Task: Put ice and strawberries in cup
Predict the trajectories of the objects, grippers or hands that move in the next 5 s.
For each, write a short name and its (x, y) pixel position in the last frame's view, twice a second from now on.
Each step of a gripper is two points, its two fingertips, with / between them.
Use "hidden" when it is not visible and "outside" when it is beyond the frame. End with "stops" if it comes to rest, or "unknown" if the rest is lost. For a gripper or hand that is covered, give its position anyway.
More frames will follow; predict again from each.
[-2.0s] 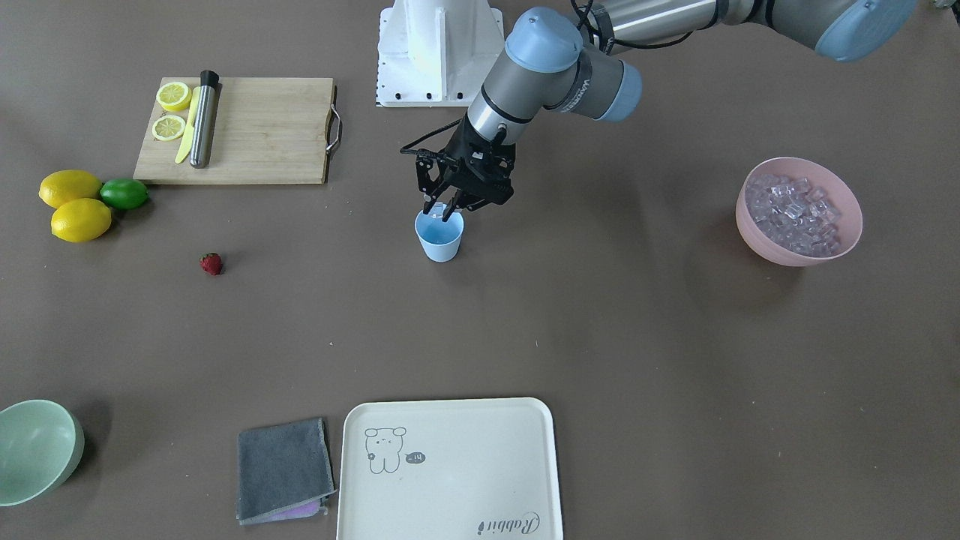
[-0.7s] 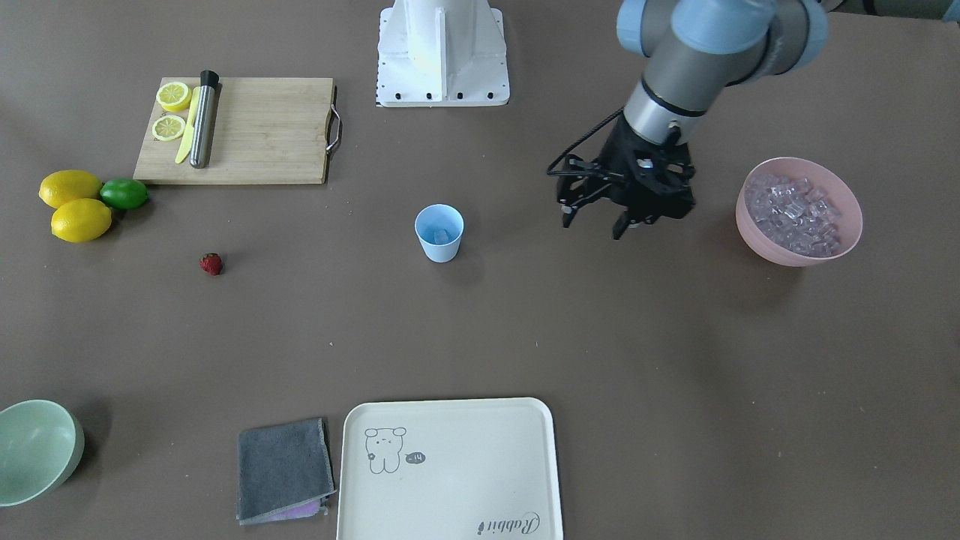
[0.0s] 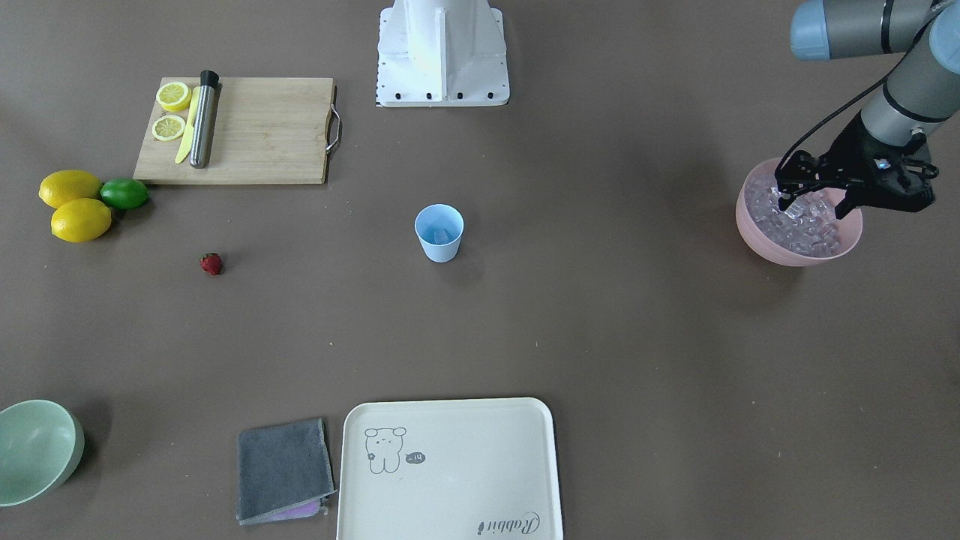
clear ice cube: (794, 212) (794, 212) (794, 212) (794, 212) (794, 212) (794, 212) (805, 210) (826, 207) (847, 204) (782, 207) (645, 216)
robot's left gripper: (833, 215)/(780, 207) (856, 201)/(807, 197) (824, 203)/(779, 201) (819, 205)/(778, 204) (815, 208)/(779, 207) (809, 209)/(779, 208) (806, 209)/(781, 208) (800, 207)/(787, 206) (839, 202)/(825, 201) (846, 206)/(830, 204) (688, 217)/(674, 214)

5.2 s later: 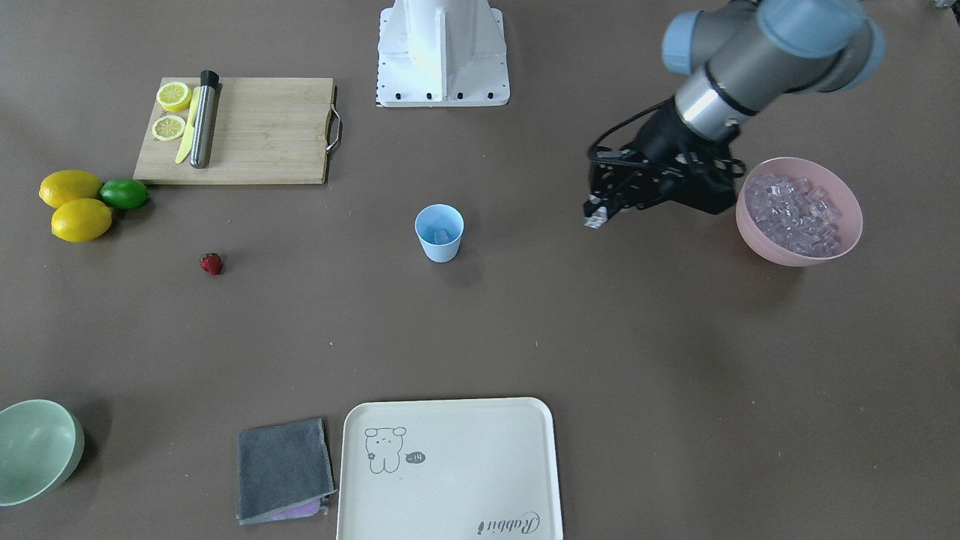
clear ice cube: (595, 219) (465, 201) (440, 209) (426, 219) (429, 225) (433, 231) stops
robot's left gripper: (605, 217)/(592, 214) (463, 200)/(450, 196) (430, 217)/(418, 213) (437, 220)/(424, 215) (447, 218)/(434, 214) (455, 215)/(435, 209) (478, 217)/(428, 205) (539, 230)/(485, 221) (648, 236)/(593, 224) (695, 237)/(639, 225) (697, 237)/(641, 225)
robot's right gripper: outside outside outside outside outside outside outside (42, 258)/outside (136, 253)/(72, 279) (216, 246)/(160, 266) (230, 250)/(176, 268)

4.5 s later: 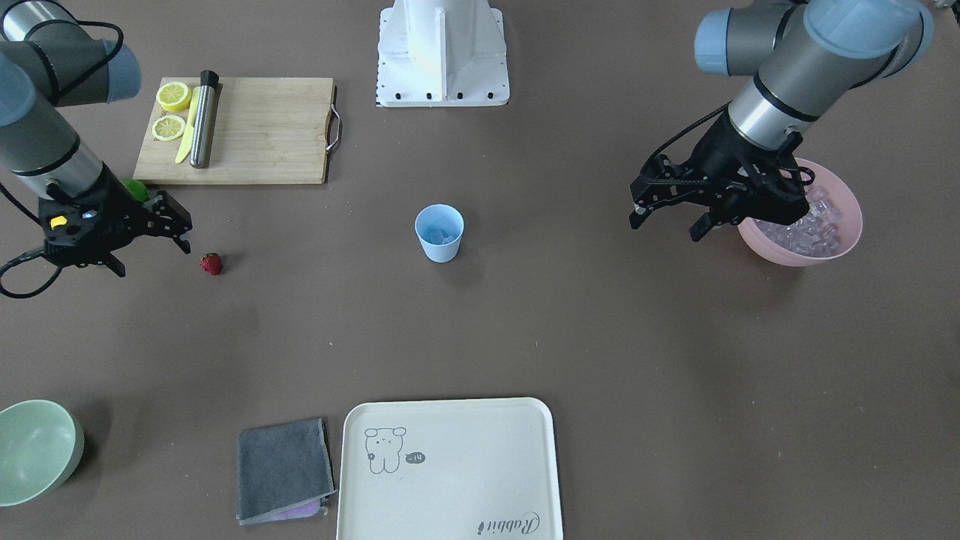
red strawberry: (211, 264) (211, 264) (211, 264) (211, 264) (258, 251) (322, 234) (386, 216) (432, 214) (448, 218) (447, 225) (446, 232)
robot's left gripper: (695, 237)/(639, 225) (697, 237)/(641, 225) (697, 237)/(641, 225) (697, 237)/(641, 225) (700, 237)/(643, 225) (779, 245)/(721, 232) (953, 229)/(891, 215) outside/(914, 213) stops
robot's right gripper: (216, 246)/(160, 266) (230, 250)/(176, 268) (237, 251)/(185, 268) (229, 257)/(207, 265) (227, 254)/(208, 261) (311, 237)/(292, 246) (433, 195)/(415, 204) (463, 203)/(444, 211) (457, 207)/(439, 215) (461, 206)/(417, 224) (450, 227)/(397, 249)

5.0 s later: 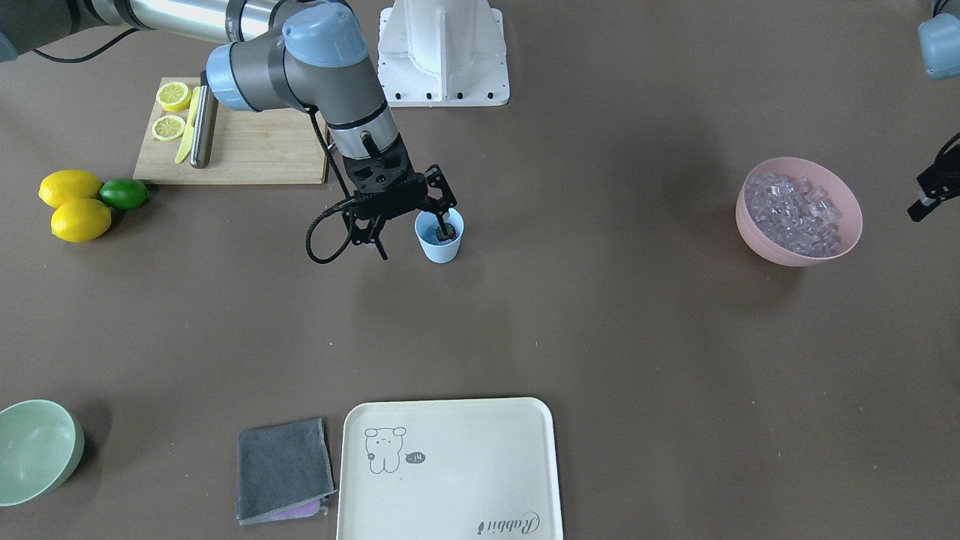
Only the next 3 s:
robot's left gripper: outside/(914, 218) outside/(912, 220) outside/(935, 222) outside outside outside outside
robot's right gripper: (447, 231)/(394, 253) (366, 266)/(306, 285) (114, 292)/(39, 311) outside outside outside outside

